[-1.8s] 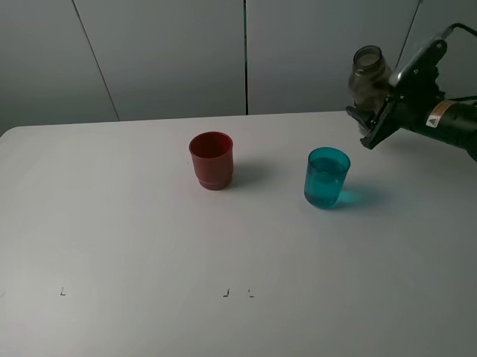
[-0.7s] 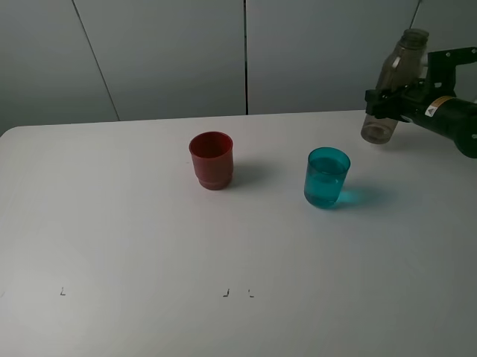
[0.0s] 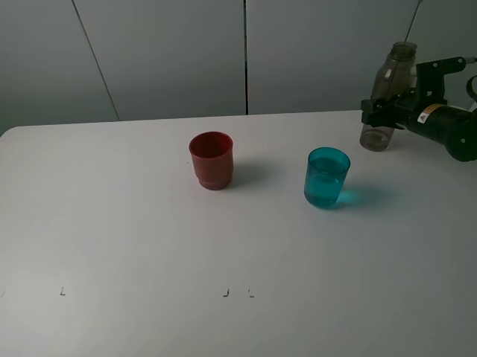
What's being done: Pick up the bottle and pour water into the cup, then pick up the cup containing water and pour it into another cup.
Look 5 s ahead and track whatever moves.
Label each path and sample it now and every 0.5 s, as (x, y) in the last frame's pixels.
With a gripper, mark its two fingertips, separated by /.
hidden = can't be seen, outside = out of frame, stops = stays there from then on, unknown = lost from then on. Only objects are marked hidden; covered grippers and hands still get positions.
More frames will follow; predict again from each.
black robot gripper: (361, 105)/(393, 100) (358, 104)/(396, 99) (357, 105)/(398, 98) (362, 110)/(406, 102) (373, 117)/(417, 109) (383, 151)/(423, 139) (369, 177)/(421, 156) (347, 199)/(390, 178) (335, 215)/(372, 190) (331, 208)/(364, 177) (325, 200)/(355, 168)

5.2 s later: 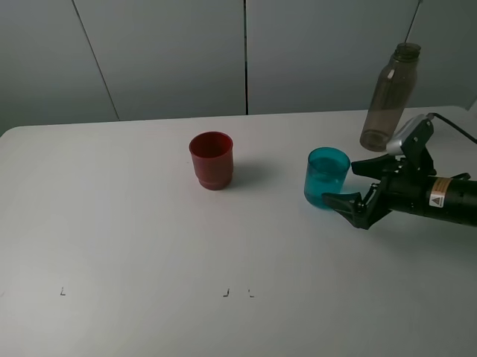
teal transparent cup: (326, 178) (326, 178) (326, 178) (326, 177) (325, 176) (323, 174) (323, 170) (329, 146) (305, 118) (285, 94) (264, 84)
black robot gripper: (322, 196)/(351, 165) (306, 195)/(337, 163) (297, 191)/(330, 159) (297, 190)/(330, 158) (297, 187)/(328, 158) (299, 182)/(326, 161) (298, 179)/(326, 158) (302, 154)/(332, 135) (279, 125)/(309, 109) (259, 100)/(288, 87) (240, 89)/(268, 78)

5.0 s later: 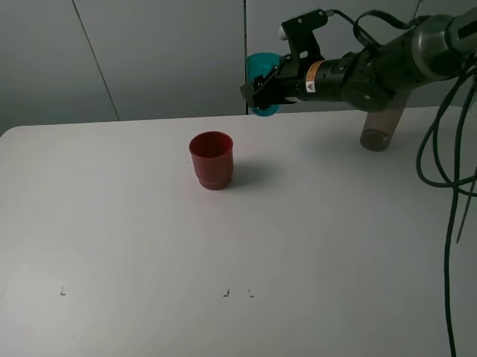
teal transparent cup: (265, 84) (255, 90) (248, 94) (248, 97) (248, 100) (248, 103) (245, 109) (246, 112) (245, 112) (244, 99) (244, 100)
black robot gripper: (241, 89)/(269, 77) (233, 98)/(258, 81) (227, 106)/(249, 84) (229, 113)/(246, 84) (231, 119)/(245, 86) (232, 124)/(244, 88) (231, 130)/(239, 92) (234, 135)/(240, 94) (234, 135)/(238, 94) (235, 123)/(236, 82) (237, 124)/(234, 82)

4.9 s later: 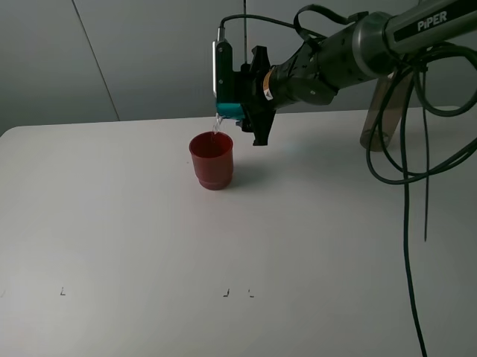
teal transparent cup: (244, 100) (244, 100) (244, 100) (241, 94) (239, 94) (237, 94) (236, 94) (234, 93) (232, 90) (229, 92) (227, 94)
black robot gripper: (236, 123)/(235, 82) (238, 124)/(233, 82) (238, 124)/(231, 82) (237, 117)/(226, 76) (236, 117)/(222, 77) (236, 118)/(219, 78) (238, 118)/(217, 79) (239, 116)/(215, 78) (241, 113)/(212, 77) (239, 114)/(208, 80) (238, 115)/(205, 84)

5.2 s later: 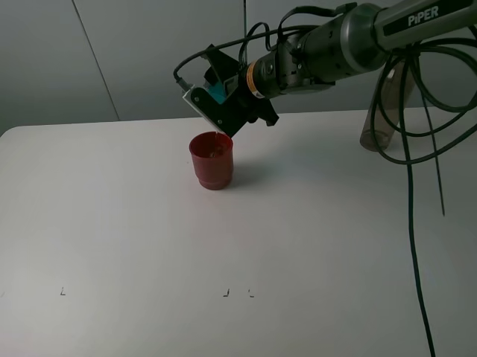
teal transparent cup: (227, 94) (227, 84) (227, 74) (240, 72) (280, 97) (313, 120) (322, 145) (320, 155) stops
black robot gripper: (239, 115)/(204, 85) (229, 107)/(214, 71) (218, 99)/(223, 58) (221, 90)/(242, 59) (254, 105)/(285, 86) (284, 125)/(318, 112) (295, 149)/(330, 136) (294, 159)/(329, 145) stops

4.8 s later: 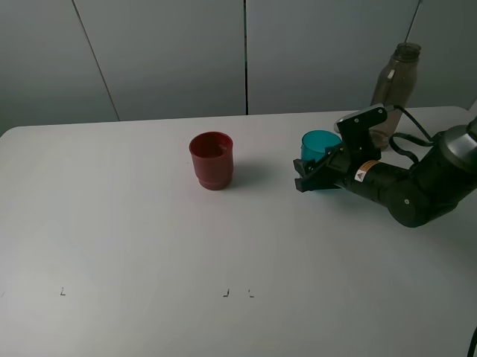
black robot gripper: (294, 161)/(329, 149) (292, 158)/(328, 146) (289, 161)/(331, 146) (290, 165)/(337, 150) (313, 172)/(360, 151) (390, 161)/(431, 139) (442, 150)/(476, 132) outside outside outside outside

